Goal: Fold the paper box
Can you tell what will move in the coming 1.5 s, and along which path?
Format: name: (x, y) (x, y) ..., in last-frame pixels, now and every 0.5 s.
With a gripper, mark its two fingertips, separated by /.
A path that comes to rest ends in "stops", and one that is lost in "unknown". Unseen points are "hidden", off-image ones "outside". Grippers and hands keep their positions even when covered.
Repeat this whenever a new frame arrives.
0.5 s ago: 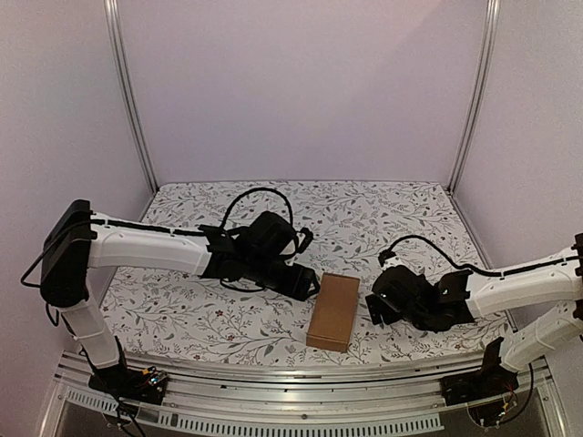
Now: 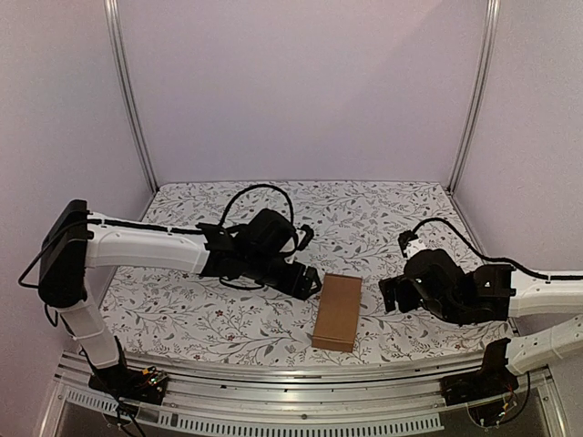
robot's left gripper: (294, 278)/(320, 288) (264, 252)/(299, 269) (206, 213)/(243, 228) (182, 219)/(217, 240)
robot's right gripper: (380, 283)/(418, 271) (376, 258)/(414, 243) (383, 230)/(424, 212) (397, 229)/(439, 213)

